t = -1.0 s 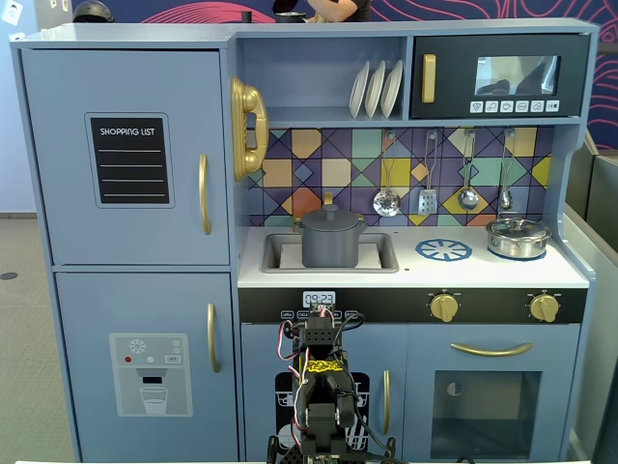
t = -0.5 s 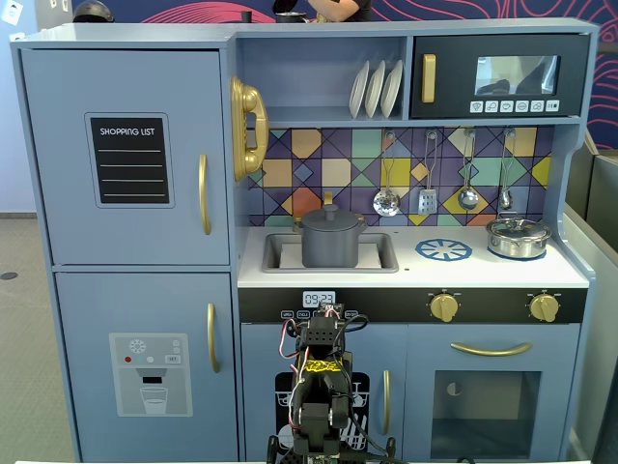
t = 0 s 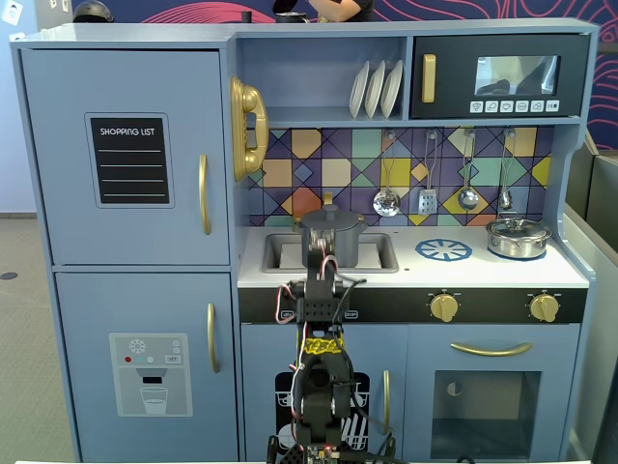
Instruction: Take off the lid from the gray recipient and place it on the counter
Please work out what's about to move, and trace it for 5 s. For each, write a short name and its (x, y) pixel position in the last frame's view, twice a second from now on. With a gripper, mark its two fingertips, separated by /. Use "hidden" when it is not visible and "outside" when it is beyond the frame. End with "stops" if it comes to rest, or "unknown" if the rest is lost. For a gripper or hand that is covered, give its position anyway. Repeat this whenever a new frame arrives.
gray pot lid: (330, 218) (330, 218) (330, 218) (330, 218) (355, 213) (379, 208) (410, 211) (434, 247) (437, 261) stops
black robot gripper: (317, 247)/(326, 247) (318, 229)/(334, 229) (319, 211)/(341, 210) (324, 210)/(340, 209) (348, 206)/(362, 205) (372, 201)/(384, 201) (403, 205)/(413, 205) (428, 240)/(439, 241) (432, 253)/(443, 255) (432, 254)/(448, 258) (417, 242)/(438, 248)

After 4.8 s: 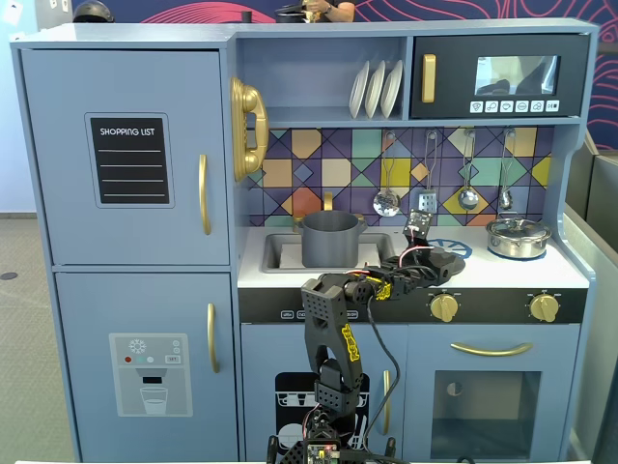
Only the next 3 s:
black robot gripper: (432, 253)/(455, 260) (396, 225)/(412, 230) (363, 263)/(375, 266) (329, 302)/(337, 302) (322, 313)/(328, 313) (321, 318)/(327, 318) (321, 323)/(326, 323)

